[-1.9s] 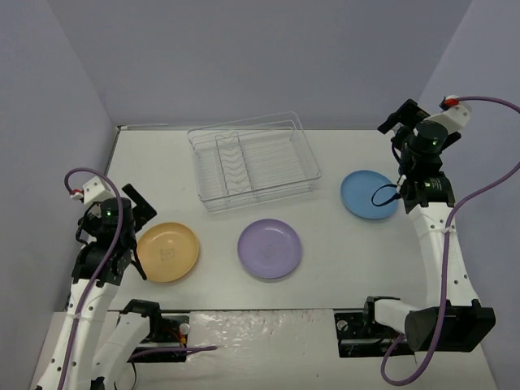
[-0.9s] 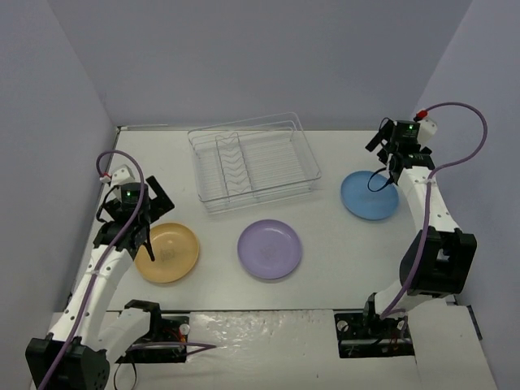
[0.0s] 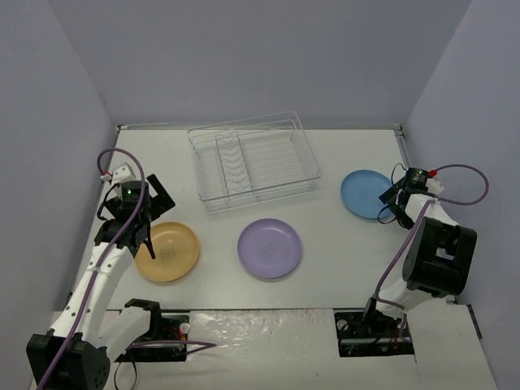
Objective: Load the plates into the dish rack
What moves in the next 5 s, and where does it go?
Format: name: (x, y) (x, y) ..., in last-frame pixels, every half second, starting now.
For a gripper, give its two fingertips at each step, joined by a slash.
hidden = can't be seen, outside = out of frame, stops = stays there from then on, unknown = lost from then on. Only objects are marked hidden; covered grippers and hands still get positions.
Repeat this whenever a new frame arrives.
blue plate: (370, 195) (371, 193) (386, 171) (304, 99) (246, 120) (224, 120) (223, 134) (221, 143) (227, 140) stops
robot's left gripper: (139, 212)/(164, 197) (138, 212)/(164, 197) (136, 213)/(161, 197) (137, 217)/(162, 201) (131, 221)/(156, 203) (129, 221)/(153, 203) (129, 221)/(153, 203) (129, 222)/(153, 204) (126, 227)/(151, 208) (130, 229)/(154, 210) (132, 226)/(157, 208)
robot's right gripper: (385, 206)/(400, 223) (390, 214)/(393, 218) (407, 197)/(407, 197) (357, 93)/(357, 93) (245, 100)/(245, 100) (223, 97)/(223, 97) (220, 118)/(220, 118) (218, 125)/(218, 122) (218, 143)/(221, 117) (258, 114)/(291, 97) (321, 197)/(347, 206)

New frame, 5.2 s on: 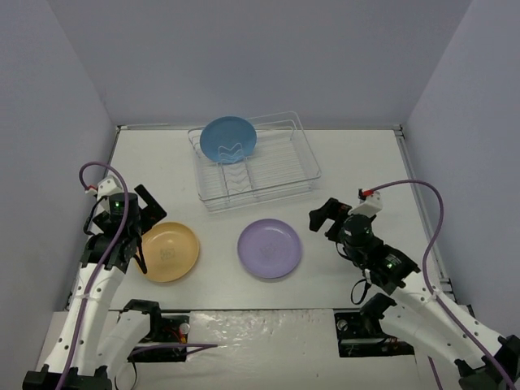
purple plate: (270, 249) (269, 248) (263, 244) (300, 231) (281, 154) (250, 134) (232, 127) (229, 140) (230, 148) (230, 152) (231, 153)
robot's left gripper: (131, 225)/(156, 207) (131, 224)/(156, 206) (131, 225)/(157, 208) (132, 224)/(157, 206) (135, 223)/(160, 206) (129, 224)/(154, 206) (129, 226)/(154, 208) (126, 226)/(152, 208) (126, 231)/(150, 211) (124, 257)/(145, 233) (133, 285)/(148, 257)
robot's right gripper: (311, 213)/(336, 222) (291, 240)/(308, 243) (293, 238)/(293, 238) (332, 228)/(332, 228) (317, 144)/(317, 144) (243, 112)/(243, 112) (225, 114)/(225, 114) (218, 129)/(218, 129) (221, 140)/(220, 136) (229, 163)/(228, 138) (270, 110)/(303, 94)

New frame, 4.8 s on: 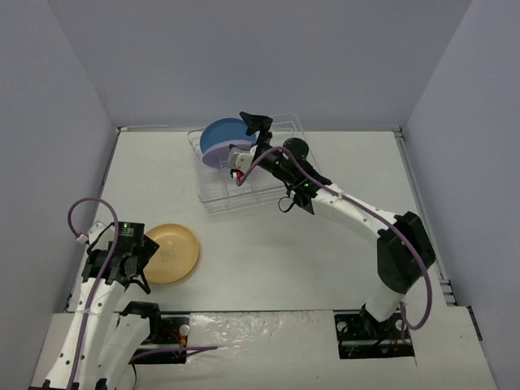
yellow plate: (167, 252) (167, 252) (167, 252) (167, 252) (167, 252) (142, 213) (160, 142) (220, 132) (233, 143) (237, 155) (232, 152)
robot's left gripper: (128, 274)/(148, 249) (132, 284)/(144, 256) (130, 289)/(144, 262) (148, 280)/(159, 260) (151, 280)/(156, 268) (134, 244)/(134, 244) (121, 152)/(121, 152) (201, 121)/(202, 121) (222, 134)/(222, 134) (234, 144)/(234, 144) (236, 145)/(236, 145)
robot's right gripper: (231, 143)/(241, 114) (329, 113)/(362, 121) (346, 149)/(374, 164) (354, 155)/(382, 171) (355, 157)/(383, 173) (357, 157)/(385, 174) (358, 158)/(386, 174) (355, 164)/(384, 178) (359, 170)/(388, 185) stops

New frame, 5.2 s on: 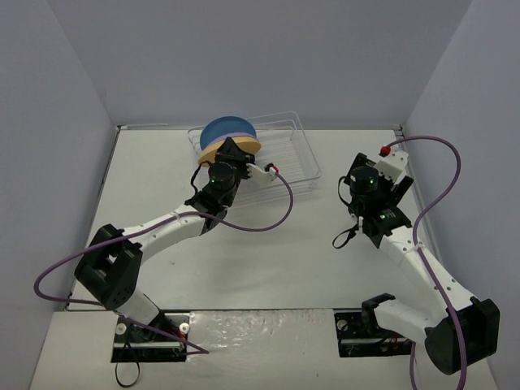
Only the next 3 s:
yellow plate: (230, 151) (230, 154) (235, 168) (236, 172) stops
robot's left gripper: (229, 139)/(229, 139) (229, 141)/(229, 141) (234, 155)/(234, 155) (231, 151)/(232, 166) (230, 130)/(237, 160) (191, 119)/(225, 134) (111, 196)/(139, 178)

